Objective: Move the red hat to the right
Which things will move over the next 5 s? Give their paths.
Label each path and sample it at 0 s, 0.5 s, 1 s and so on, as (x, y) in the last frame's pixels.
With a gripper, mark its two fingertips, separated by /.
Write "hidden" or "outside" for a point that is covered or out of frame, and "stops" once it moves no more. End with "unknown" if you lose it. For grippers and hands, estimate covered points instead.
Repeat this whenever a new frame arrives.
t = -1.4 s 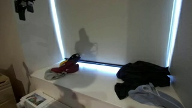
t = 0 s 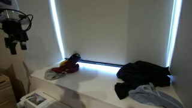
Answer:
gripper: (24, 50)/(14, 54) (37, 49)/(32, 50) (41, 47)/(37, 48) (47, 52)/(44, 51) (56, 60)/(54, 58) (59, 58)/(58, 55) (65, 62)/(65, 60) (65, 65)/(65, 63) (64, 67)/(64, 64) (64, 73)/(64, 69) (64, 73)/(65, 70)

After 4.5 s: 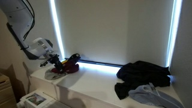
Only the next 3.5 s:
red cap: (67, 68) (68, 68) (69, 68) (80, 63) (96, 47) (119, 31) (155, 45) (157, 80)
gray cap: (55, 74) (56, 74) (58, 75) (65, 72) stops
gripper: (64, 72)/(64, 69) (64, 72)/(65, 70) (66, 71)/(66, 70) (75, 63)/(75, 63) (88, 47)/(88, 47) (108, 33)/(108, 33) (136, 27)/(136, 26) (136, 27)/(136, 26)

